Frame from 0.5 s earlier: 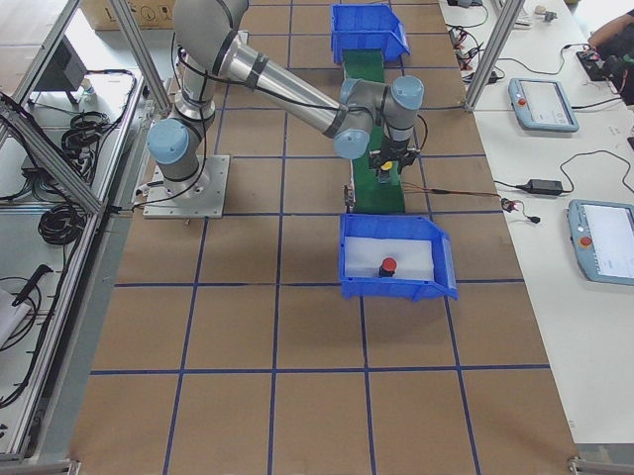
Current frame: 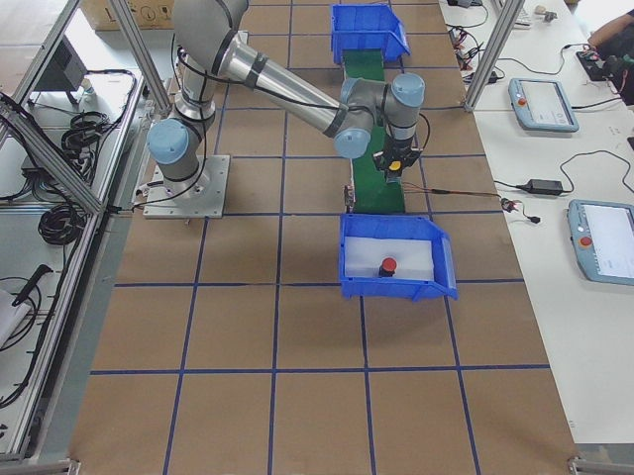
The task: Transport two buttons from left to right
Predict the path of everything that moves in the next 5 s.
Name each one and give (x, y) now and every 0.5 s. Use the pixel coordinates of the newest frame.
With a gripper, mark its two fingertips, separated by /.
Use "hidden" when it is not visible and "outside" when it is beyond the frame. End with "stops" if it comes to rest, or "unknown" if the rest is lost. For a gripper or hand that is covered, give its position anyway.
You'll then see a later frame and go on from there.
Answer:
yellow push button: (393, 172) (394, 198) (394, 223) (394, 249) stops
robot's right gripper: (386, 177)/(398, 175) (401, 189)/(416, 188) (393, 243)/(408, 244) (386, 253)/(401, 254) (382, 252)/(396, 253) (374, 244)/(404, 245) (371, 192)/(404, 196) (369, 129)/(397, 139) (373, 95)/(393, 111) (371, 82)/(380, 102) (370, 82)/(376, 102)

